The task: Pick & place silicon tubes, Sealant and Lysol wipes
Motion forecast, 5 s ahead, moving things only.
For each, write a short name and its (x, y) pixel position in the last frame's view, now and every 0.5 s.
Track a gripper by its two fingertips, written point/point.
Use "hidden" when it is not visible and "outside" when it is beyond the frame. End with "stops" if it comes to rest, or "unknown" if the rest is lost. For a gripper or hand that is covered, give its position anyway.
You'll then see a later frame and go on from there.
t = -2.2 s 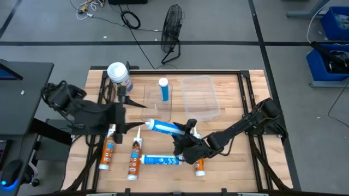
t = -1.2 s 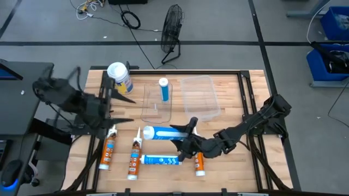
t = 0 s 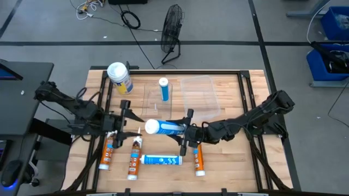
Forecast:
blue silicone tube: (165, 128) (164, 125) (162, 121) (161, 118) (160, 116) (160, 117) (160, 115) (160, 107) (160, 103) (158, 99) (156, 97)
robot's left gripper: (144, 122)/(142, 135) (148, 111)/(147, 124) (151, 112)/(149, 126) (151, 110)/(149, 123) (161, 108)/(158, 124) (161, 110)/(160, 122) (160, 107)/(159, 119) (160, 98)/(161, 108) (160, 92)/(161, 103) (157, 88)/(159, 99) (158, 87)/(160, 96)
robot's right gripper: (164, 132)/(166, 122) (162, 131)/(163, 120) (161, 126)/(162, 116) (159, 123)/(161, 113) (159, 121)/(161, 112) (159, 123)/(161, 113) (159, 121)/(161, 110) (166, 114)/(169, 103) (164, 112)/(167, 100) (169, 110)/(171, 99) (178, 113)/(181, 101)

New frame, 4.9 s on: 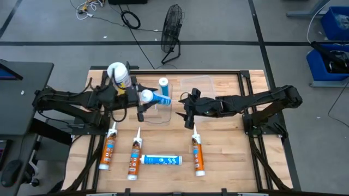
blue silicone tube: (156, 98) (158, 95) (162, 96) (165, 99) stops
robot's left gripper: (158, 87)/(160, 97) (160, 84)/(163, 93) (167, 87)/(170, 93) (170, 89)/(173, 96) (169, 90)/(172, 96) (169, 90)/(172, 97) (169, 91)/(172, 97) (168, 90)/(172, 98) (165, 87)/(168, 95) (155, 90)/(157, 99) (153, 107)/(152, 117)
robot's right gripper: (176, 113)/(179, 102) (182, 111)/(185, 100) (183, 113)/(186, 102) (183, 114)/(186, 103) (183, 114)/(186, 103) (184, 116)/(186, 105) (184, 116)/(186, 105) (184, 116)/(186, 105) (184, 116)/(187, 105) (184, 121)/(185, 109) (181, 128)/(181, 117)

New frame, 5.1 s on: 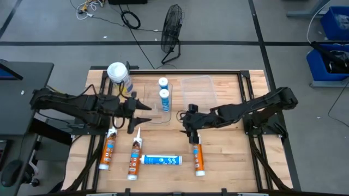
blue silicone tube: (161, 160) (161, 160) (161, 160) (161, 160) (161, 161) (161, 161) (161, 161) (158, 160) (157, 157) (160, 141) (167, 125)
robot's left gripper: (152, 109)/(152, 119) (150, 115)/(149, 125) (150, 113)/(150, 123) (150, 112)/(150, 122) (149, 111)/(149, 121) (149, 111)/(149, 121) (149, 111)/(149, 121) (151, 109)/(152, 119) (152, 108)/(152, 118) (151, 102)/(151, 114) (137, 95)/(138, 108)
robot's right gripper: (180, 131)/(180, 120) (176, 154)/(174, 143) (174, 163)/(172, 152) (175, 164)/(174, 153) (173, 166)/(172, 155) (172, 167)/(171, 156) (172, 164)/(172, 157) (169, 163)/(168, 154) (169, 161)/(167, 153) (171, 146)/(170, 136) (179, 131)/(180, 120)

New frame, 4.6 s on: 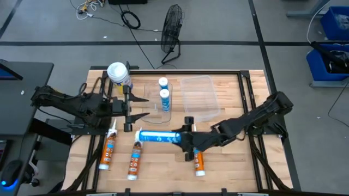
blue silicone tube: (161, 137) (169, 122) (174, 119) (171, 114) (168, 111) (165, 109) (164, 107) (163, 105) (163, 106) (162, 104) (162, 101)
robot's left gripper: (149, 100)/(149, 112) (133, 95)/(134, 108) (132, 98)/(132, 111) (148, 106)/(148, 119) (148, 105)/(147, 119) (147, 104)/(146, 118) (155, 105)/(154, 120) (154, 98)/(153, 114) (153, 99)/(153, 113) (154, 97)/(154, 110) (157, 94)/(158, 106)
robot's right gripper: (172, 142)/(172, 133) (181, 130)/(181, 119) (187, 126)/(187, 114) (183, 121)/(184, 110) (180, 115)/(181, 104) (176, 113)/(177, 102) (175, 114)/(176, 103) (174, 112)/(175, 101) (174, 113)/(175, 102) (174, 114)/(175, 100) (175, 111)/(177, 98)

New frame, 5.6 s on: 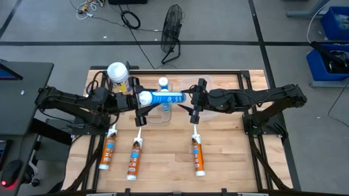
blue silicone tube: (162, 97) (157, 88) (151, 85) (148, 91) (149, 97) (150, 101) (150, 103) (151, 105) stops
robot's left gripper: (157, 87)/(159, 99) (156, 82)/(160, 93) (147, 75)/(153, 84) (147, 81)/(152, 89) (150, 90)/(154, 97) (150, 91)/(154, 98) (150, 93)/(154, 99) (152, 96)/(157, 102) (153, 97)/(158, 104) (153, 89)/(157, 97) (152, 90)/(156, 100)
robot's right gripper: (178, 107)/(181, 94) (181, 107)/(184, 95) (184, 108)/(187, 96) (185, 108)/(188, 96) (185, 108)/(188, 96) (185, 108)/(188, 96) (185, 108)/(188, 96) (185, 108)/(188, 96) (186, 108)/(188, 96) (186, 108)/(189, 97) (189, 118)/(191, 107)

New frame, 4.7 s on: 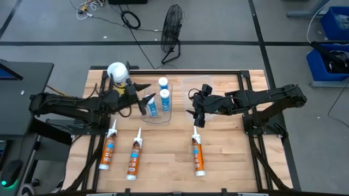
orange sealant tube: (198, 154) (198, 154) (198, 154) (198, 154) (198, 154) (198, 154) (201, 153) (201, 152) (197, 148) (194, 144) (194, 138)
robot's left gripper: (151, 85)/(156, 93) (153, 98)/(155, 109) (155, 107)/(155, 119) (155, 111)/(155, 122) stops
robot's right gripper: (186, 111)/(189, 99) (192, 124)/(196, 114) (195, 139)/(200, 131) (194, 145)/(202, 140) (194, 142)/(202, 137) (192, 143)/(201, 138) (192, 145)/(201, 140) (192, 145)/(198, 142) (182, 146)/(187, 142) (181, 143)/(186, 138) (184, 127)/(189, 121)

